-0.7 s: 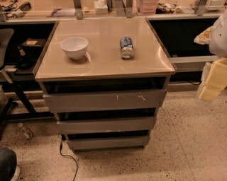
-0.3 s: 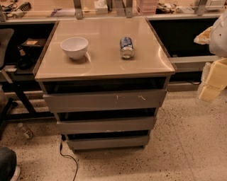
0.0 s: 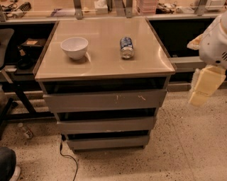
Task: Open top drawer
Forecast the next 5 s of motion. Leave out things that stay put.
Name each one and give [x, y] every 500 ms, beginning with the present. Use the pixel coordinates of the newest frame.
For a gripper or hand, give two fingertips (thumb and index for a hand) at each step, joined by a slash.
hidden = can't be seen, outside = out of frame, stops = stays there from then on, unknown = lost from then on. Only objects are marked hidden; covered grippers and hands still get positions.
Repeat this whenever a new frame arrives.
robot gripper with yellow fingers: [193, 106]/[187, 46] [166, 118]/[166, 63] [153, 123]/[156, 72] [147, 127]/[152, 78] [140, 129]/[146, 85] [136, 130]/[143, 88] [132, 128]/[139, 88] [128, 125]/[135, 89] [127, 122]/[134, 90] [127, 121]/[134, 91] [129, 124]/[136, 93]
human hand: outside outside outside outside outside outside outside [6, 128]/[1, 134] [9, 130]/[3, 136] [11, 137]/[4, 143] outside

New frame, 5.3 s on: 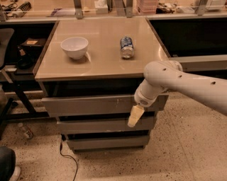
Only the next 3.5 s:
gray top drawer: [105, 99] [105, 103] [105, 105] [105, 106] [104, 108] [104, 110] [105, 113] [105, 116]
robot gripper with yellow fingers: [131, 126]/[137, 95] [136, 134]/[143, 101] [137, 137]/[144, 104] [138, 140]/[144, 106] [140, 143]/[146, 109] [144, 150]/[150, 113] [153, 162]/[159, 121] [158, 169]/[164, 126]

